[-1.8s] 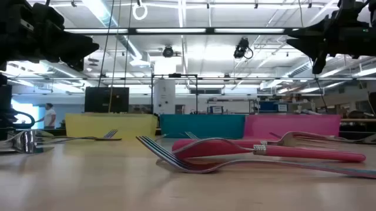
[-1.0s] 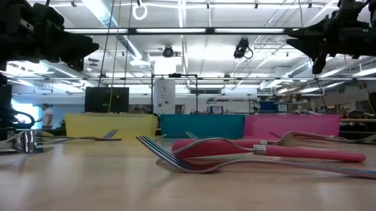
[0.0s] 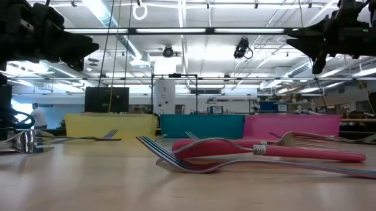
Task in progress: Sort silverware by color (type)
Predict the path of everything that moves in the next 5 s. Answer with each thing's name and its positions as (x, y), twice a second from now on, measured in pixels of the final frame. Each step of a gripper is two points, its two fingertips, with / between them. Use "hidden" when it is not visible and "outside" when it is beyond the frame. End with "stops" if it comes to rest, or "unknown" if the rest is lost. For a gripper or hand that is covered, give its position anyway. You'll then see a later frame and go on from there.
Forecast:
robot's left gripper: (98, 47)/(92, 42) (98, 45)/(92, 40) (99, 47)/(93, 40) (99, 48)/(94, 42) (102, 53)/(99, 46) (102, 54)/(98, 48) (103, 56)/(100, 49) (103, 55)/(100, 49) (104, 56)/(101, 50) (104, 49)/(101, 44) (106, 58)/(104, 52)

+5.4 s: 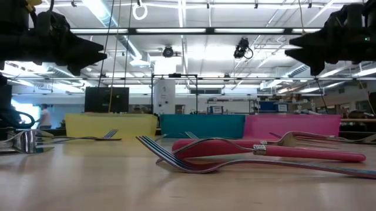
robot's left gripper: (107, 56)/(104, 48) (108, 61)/(108, 52) (114, 81)/(117, 72) (118, 80)/(121, 73) (111, 112)/(116, 106) (109, 126)/(114, 120) (110, 127)/(116, 122) (110, 130)/(115, 126) (109, 132)/(115, 128) (107, 136)/(113, 133) (107, 141)/(113, 137)
robot's right gripper: (289, 45)/(285, 54) (291, 30)/(285, 43) (295, 14)/(289, 29) (289, 33)/(284, 47) (287, 45)/(283, 60) stops

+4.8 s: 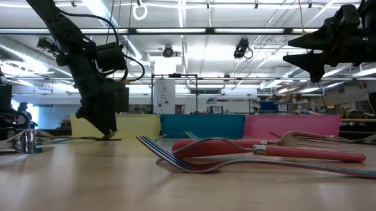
silver fork: (84, 137) (89, 137) (92, 137) (95, 137) stops
robot's left gripper: (108, 137)/(114, 133) (110, 140)/(115, 138) (116, 138)/(120, 135) (122, 134)/(124, 132) (123, 133)/(123, 133) (131, 124)/(133, 121) (139, 115)/(142, 110) (156, 102)/(159, 97) (155, 84)/(158, 81) (134, 101)/(138, 101) (133, 116)/(137, 117)

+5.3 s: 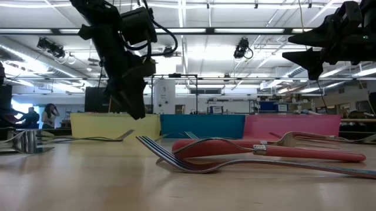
silver fork: (97, 138) (97, 138) (97, 138) (98, 137) (102, 130) (108, 118) (123, 85) (119, 95) (124, 114) hidden hidden
robot's left gripper: (139, 118)/(144, 117) (126, 125)/(133, 125) (121, 140)/(129, 142) (124, 141)/(127, 142) (126, 138)/(129, 139) (136, 120)/(139, 120) (151, 88)/(153, 88) (141, 97)/(144, 97) (145, 118)/(146, 118) (146, 118)/(150, 118) (151, 102)/(155, 101)

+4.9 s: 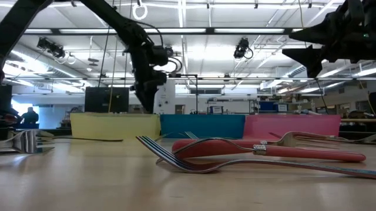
pink-handled fork: (336, 138) (336, 138) (336, 138) (336, 138) (336, 138) (336, 138) (336, 138) (325, 126) (291, 87) (283, 98) (281, 111)
robot's left gripper: (149, 108)/(152, 109) (156, 80)/(159, 77) (160, 46)/(161, 41) (160, 42)/(161, 37) (160, 42)/(161, 37) (160, 42)/(161, 37) (160, 42)/(161, 37) (160, 42)/(160, 37) (160, 42)/(160, 37) (152, 47)/(152, 41) (152, 47)/(151, 41)
robot's right gripper: (289, 37)/(282, 52) (283, 38)/(278, 53) (282, 44)/(284, 56) (316, 85)/(325, 92) (323, 121)/(334, 122) (323, 138)/(334, 137) (327, 142)/(333, 141) (334, 134)/(336, 134) (283, 86)/(285, 86) (276, 97)/(277, 97) (278, 119)/(279, 118)

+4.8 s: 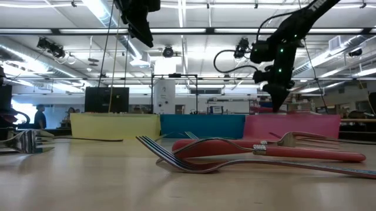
pink-handled fork: (254, 145) (254, 145) (254, 145) (254, 145) (254, 145) (254, 145) (254, 145) (254, 145) (252, 141) (246, 120) (240, 99)
robot's left gripper: (152, 46)/(152, 41) (151, 47)/(151, 42) (152, 47)/(151, 42) (166, 68)/(165, 64) (171, 63)/(170, 57) (206, 62)/(206, 52) (239, 99)/(246, 90) (243, 129)/(250, 124) (241, 151)/(247, 150) (242, 150)/(243, 150) (235, 100)/(236, 99)
robot's right gripper: (275, 111)/(276, 110) (282, 126)/(283, 125) (282, 125)/(284, 122) (278, 104)/(279, 101) (271, 78)/(273, 77) (268, 75)/(271, 74) (268, 74)/(271, 74) (267, 74)/(271, 74) (267, 74)/(272, 74) (267, 74)/(272, 74) (265, 72)/(269, 73)

